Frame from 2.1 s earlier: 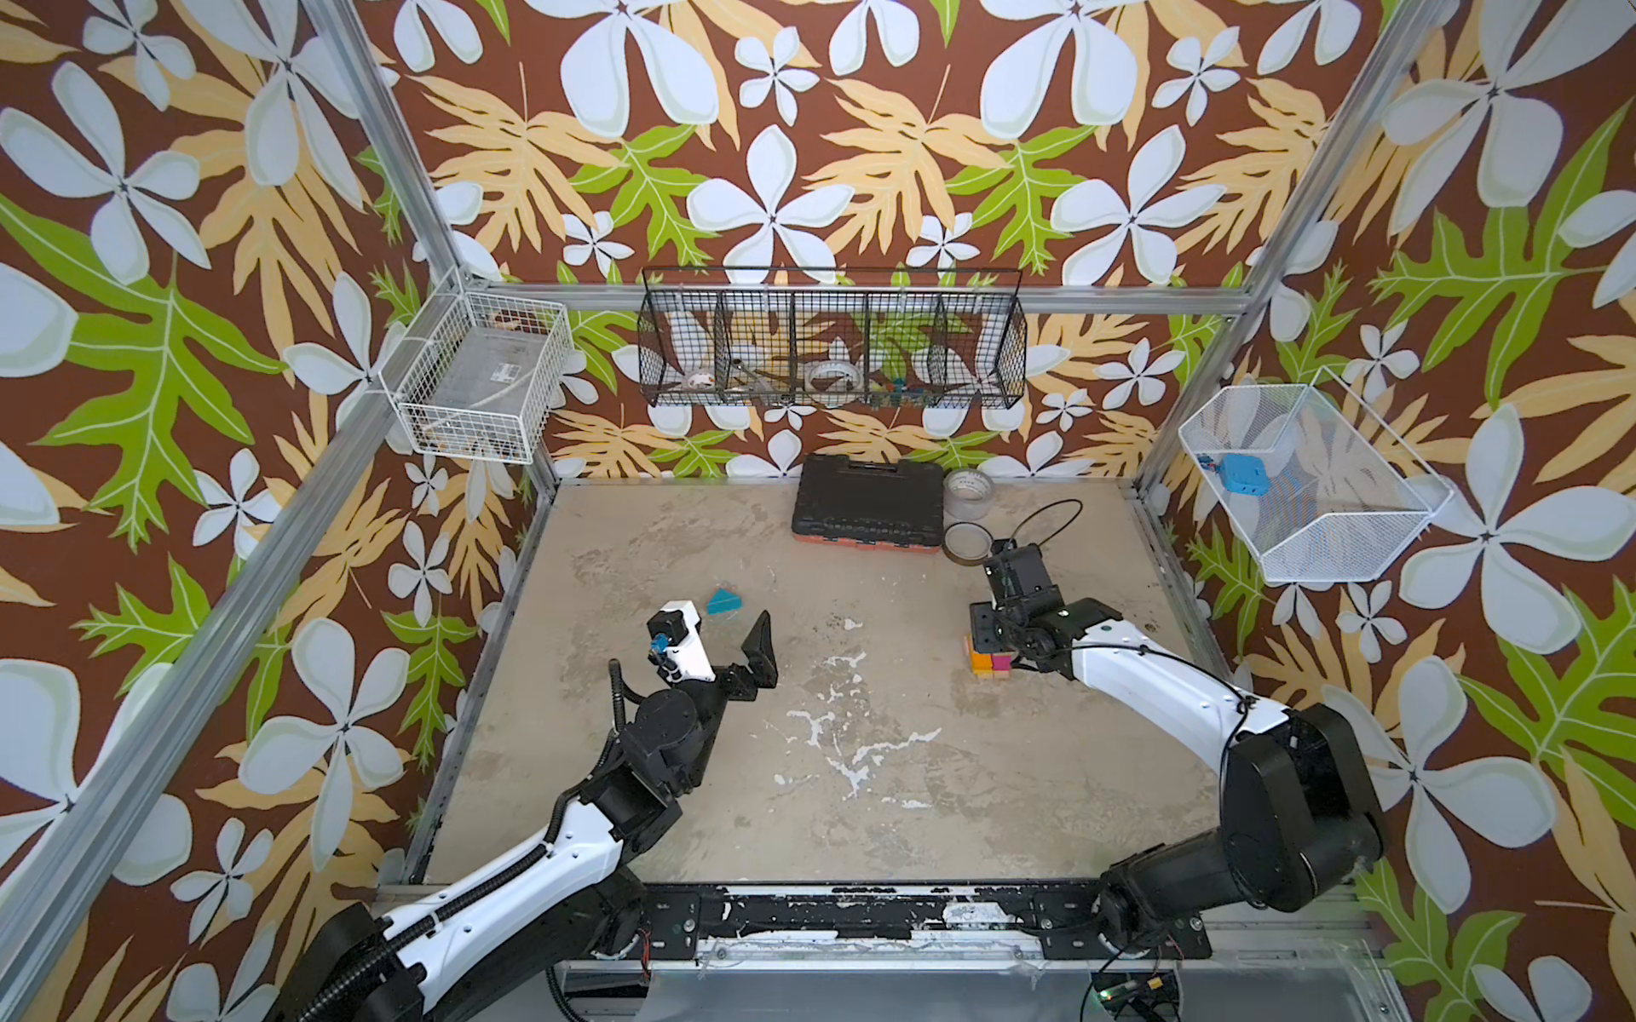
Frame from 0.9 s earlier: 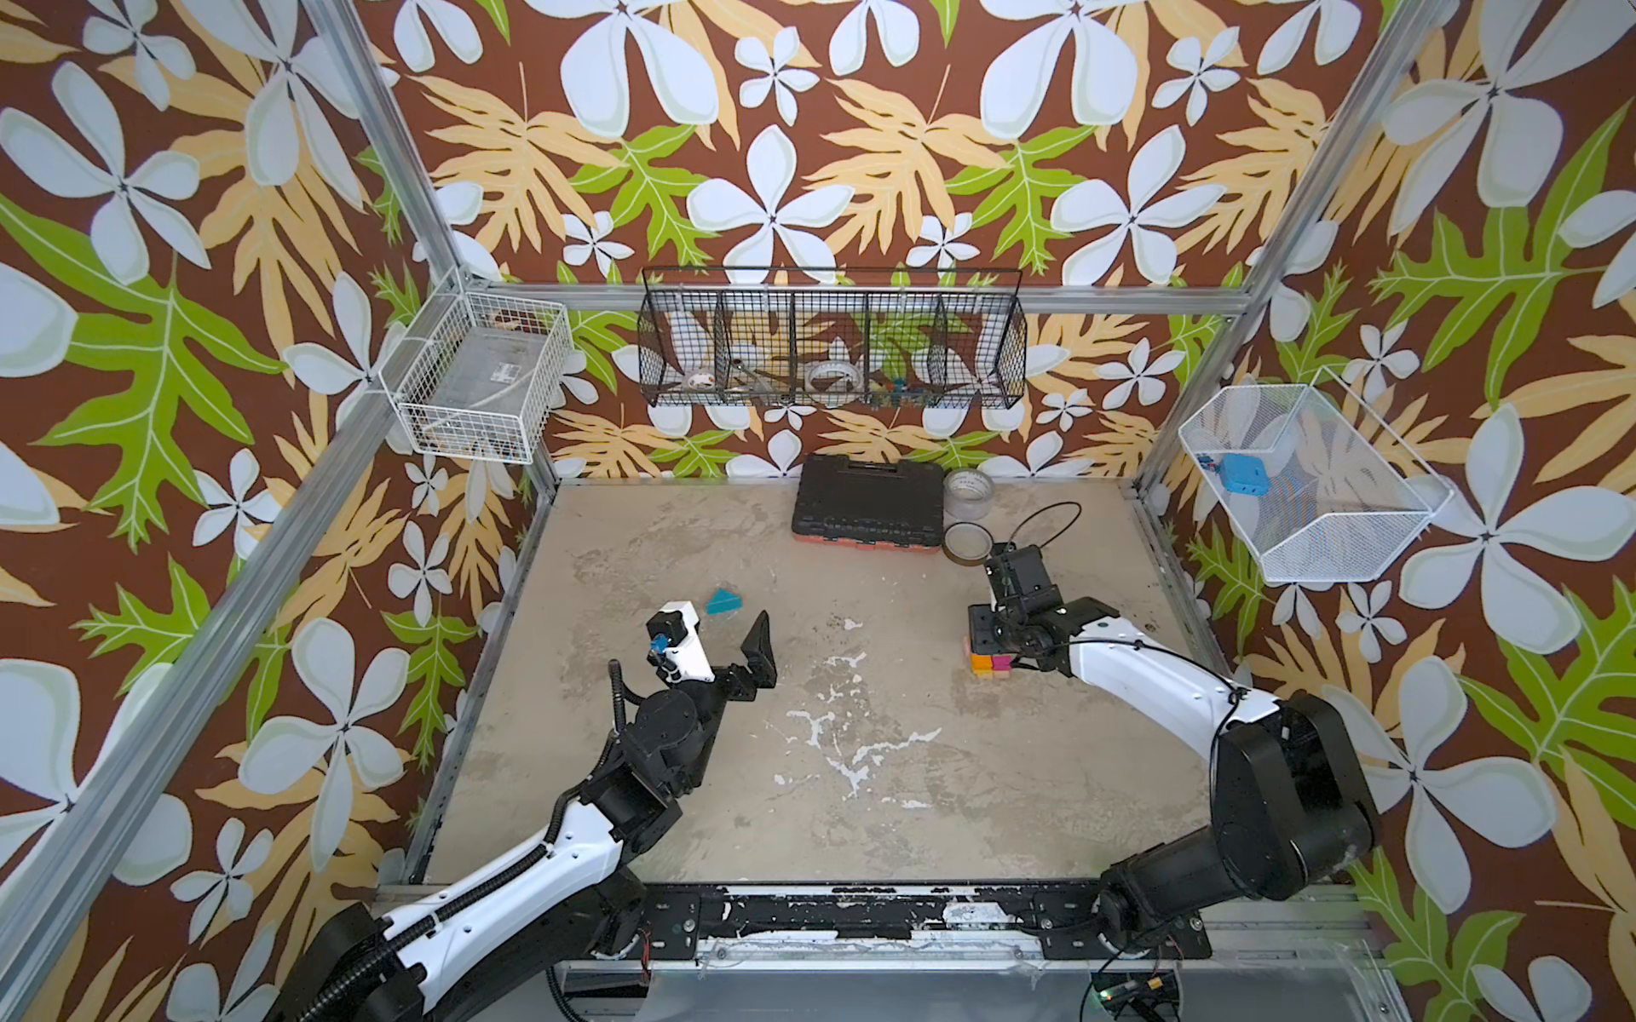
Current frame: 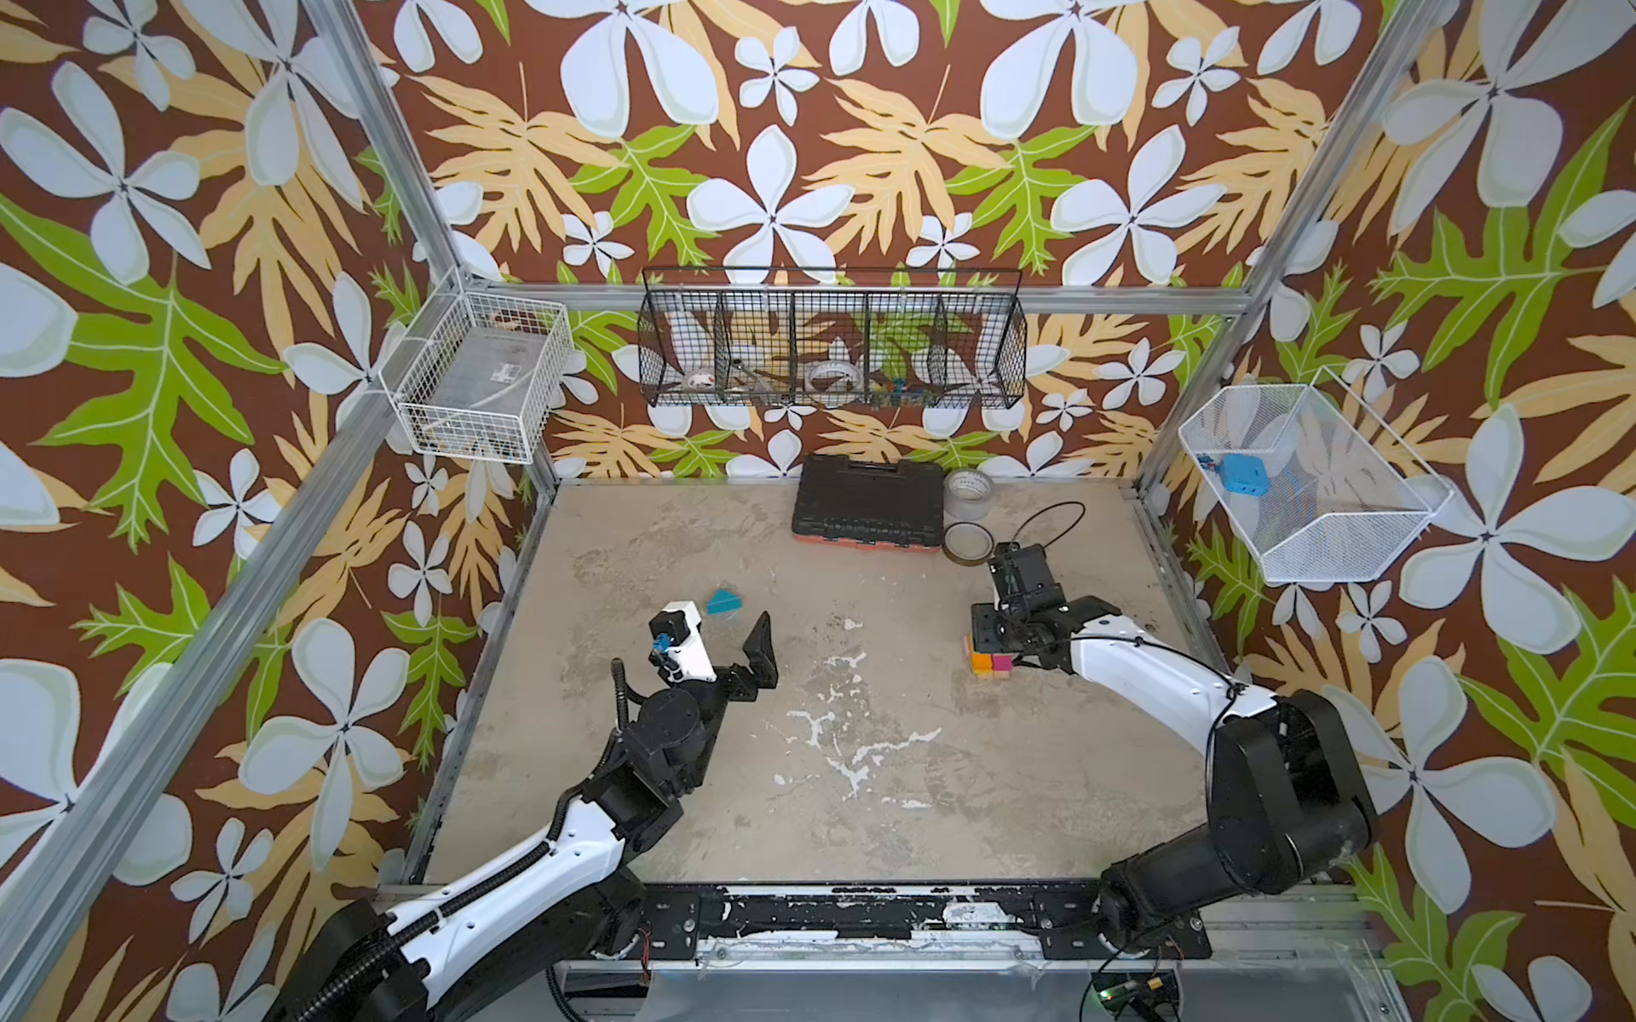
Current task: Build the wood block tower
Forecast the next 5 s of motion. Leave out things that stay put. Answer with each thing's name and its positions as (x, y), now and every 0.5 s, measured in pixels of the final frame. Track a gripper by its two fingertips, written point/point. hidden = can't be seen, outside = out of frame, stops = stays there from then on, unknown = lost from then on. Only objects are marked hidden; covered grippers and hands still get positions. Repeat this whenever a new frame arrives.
robot's left gripper: (697, 617)/(764, 615) (699, 617)/(766, 615) (699, 617)/(766, 615) (697, 617)/(764, 615) (698, 617)/(765, 614) (696, 615)/(763, 613) (696, 615)/(763, 613) (696, 615)/(762, 613) (696, 615)/(763, 609) (691, 613)/(752, 596) (702, 600)/(748, 584)
robot's right gripper: (976, 626)/(1012, 625) (972, 625)/(1008, 624) (967, 624)/(1013, 623) (966, 626)/(1016, 625) (960, 640)/(1022, 639) (961, 651)/(1019, 649) (964, 653)/(1011, 651) (969, 652)/(1009, 650) (968, 641)/(1025, 640) (983, 624)/(1048, 627) (977, 628)/(1041, 630)

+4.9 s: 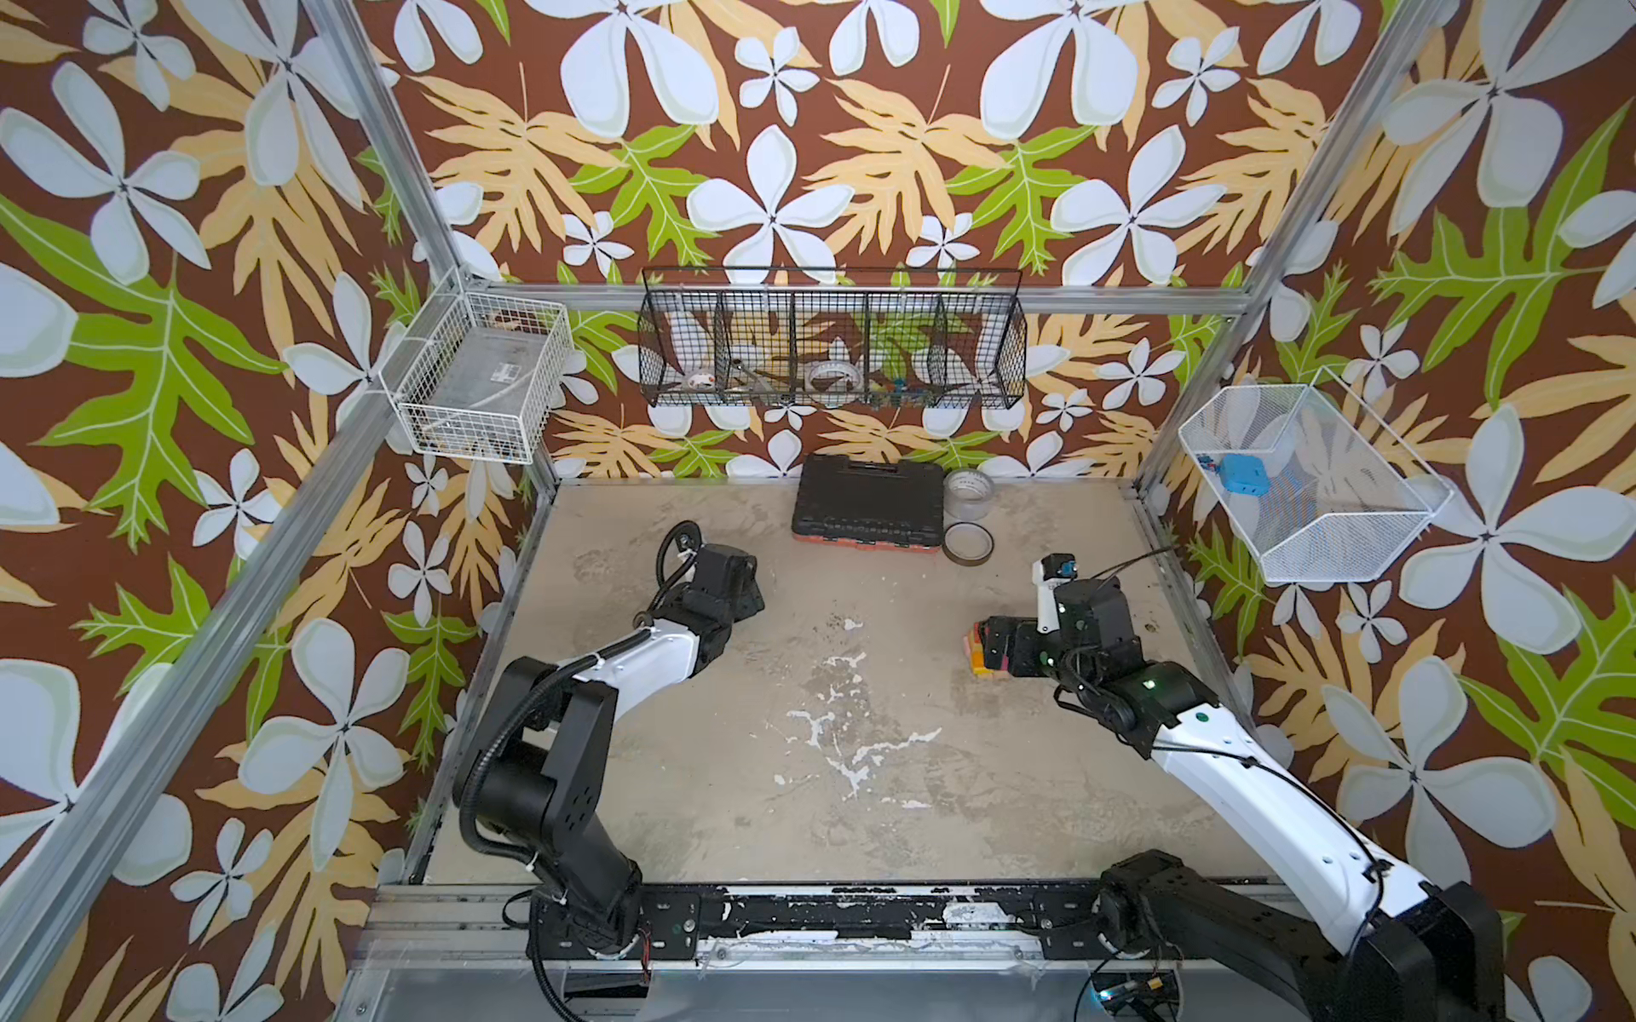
robot's left gripper: (697, 599)/(744, 581) (684, 597)/(725, 579) (709, 598)/(740, 587) (724, 629)/(748, 624) (716, 615)/(758, 604) (749, 627)/(782, 621) (821, 673)/(857, 671) (835, 707)/(884, 710) (823, 667)/(870, 678) (851, 667)/(884, 679) (850, 674)/(876, 684)

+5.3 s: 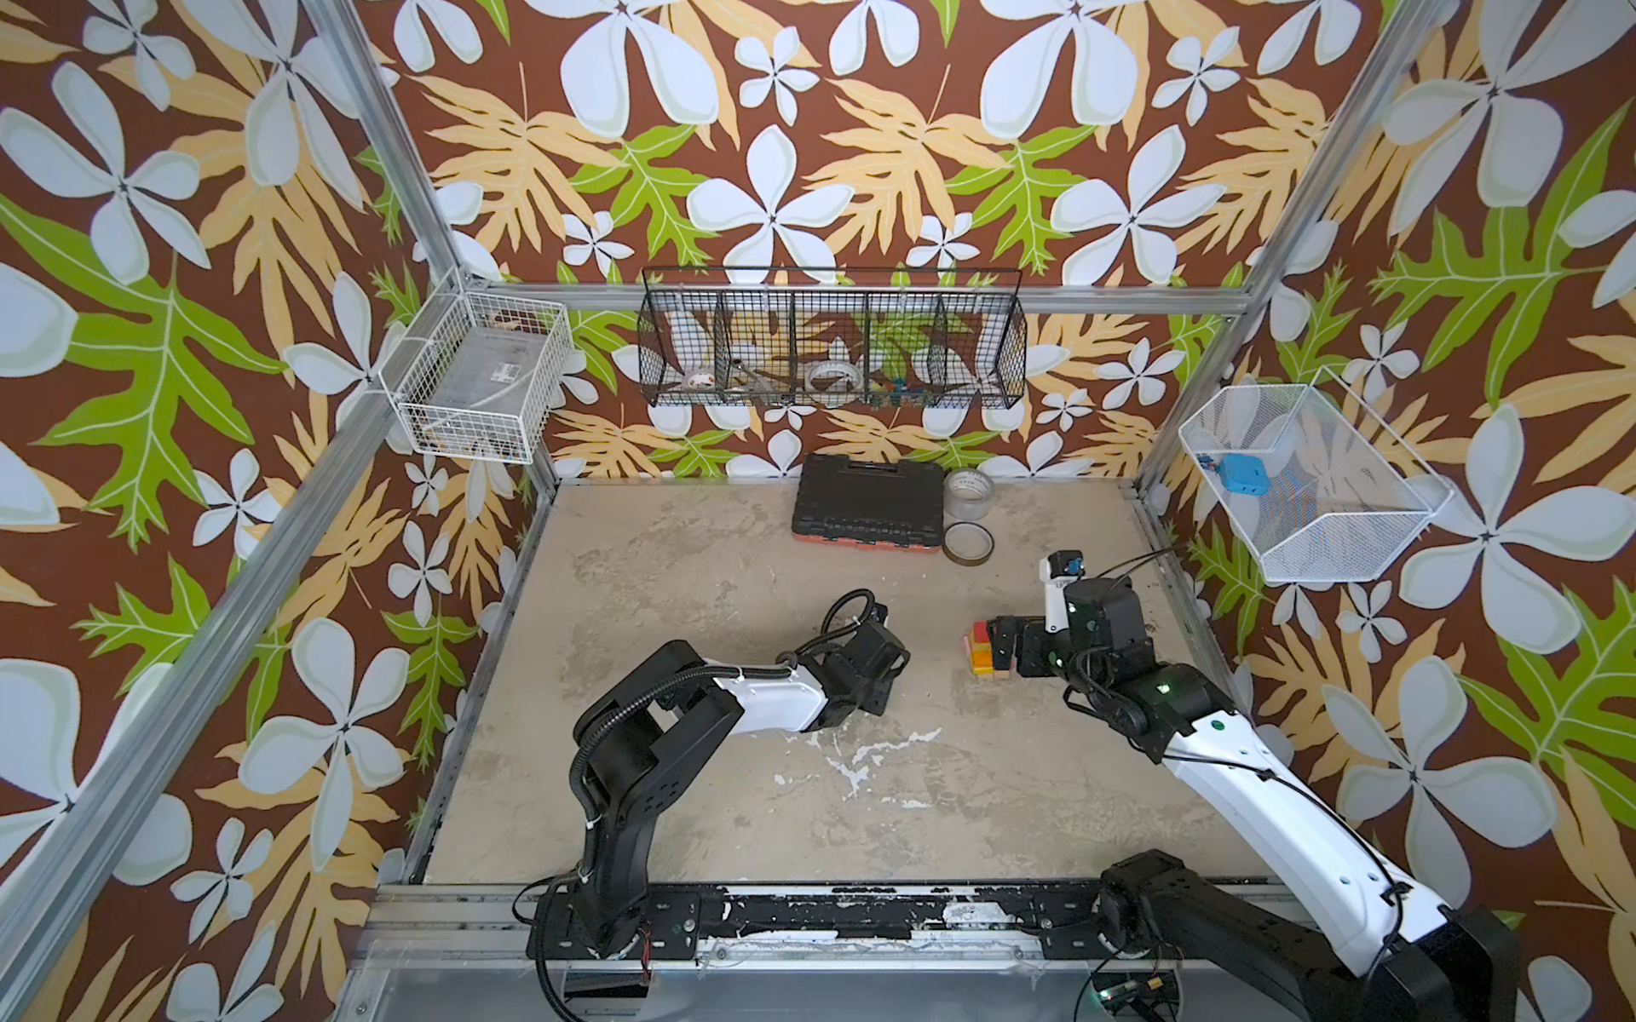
teal wooden block: hidden hidden (920, 601) (961, 608) (1003, 621) stops
robot's left gripper: (857, 670)/(879, 678) (862, 666)/(880, 673) (909, 588)/(928, 599) (945, 611)/(954, 633) (1000, 611)/(1002, 633) (1008, 625)/(1009, 645) (1006, 629)/(1008, 648) (999, 624)/(1002, 642) stops
robot's right gripper: (988, 625)/(1054, 625) (989, 625)/(1056, 625) (1056, 612)/(1119, 631) (1085, 605)/(1143, 632) stops

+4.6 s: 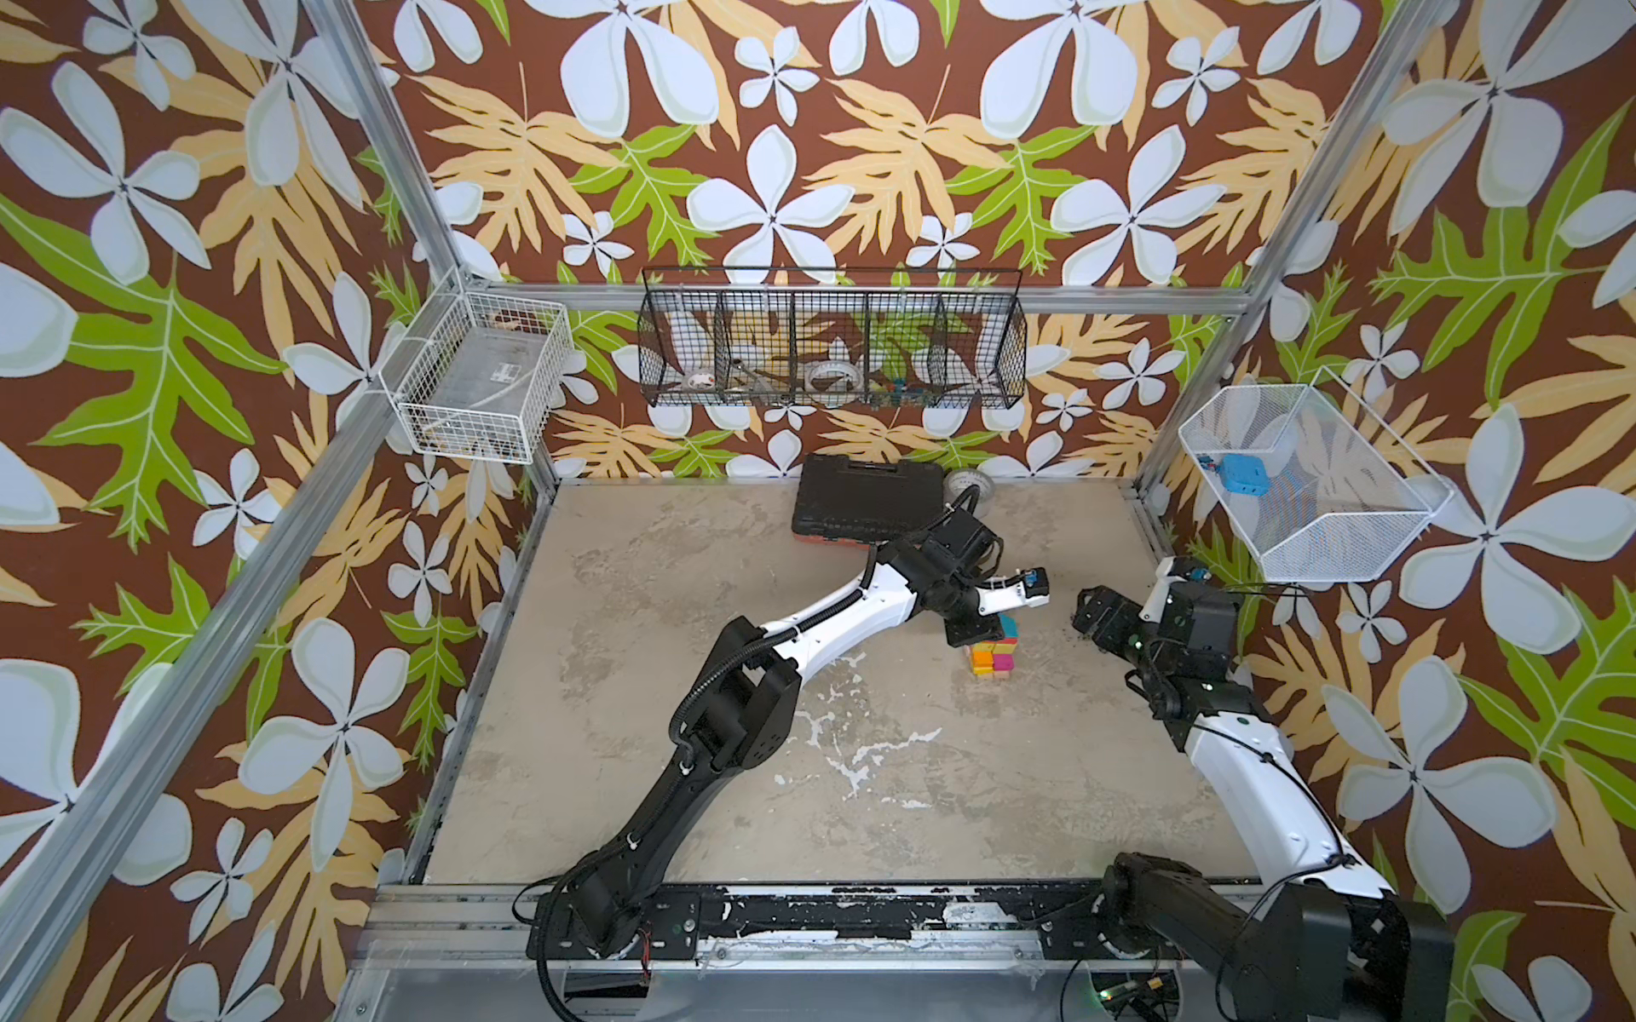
robot's left gripper: (1000, 618)/(1004, 638) (1002, 614)/(1007, 636) (1003, 615)/(1007, 635) (1001, 612)/(1006, 641) (988, 591)/(999, 658) (915, 567)/(951, 637) (652, 608)/(728, 611) (591, 651)/(662, 637) (605, 632)/(673, 622) stops
robot's right gripper: (1081, 593)/(1136, 623) (1081, 593)/(1135, 623) (1080, 593)/(1135, 623) (1079, 594)/(1134, 624) (1078, 596)/(1134, 627) (1083, 603)/(1139, 634) (1092, 603)/(1147, 635) (1095, 652)/(1154, 686) (1089, 624)/(1153, 651) (1080, 621)/(1146, 641) (1050, 622)/(1115, 629)

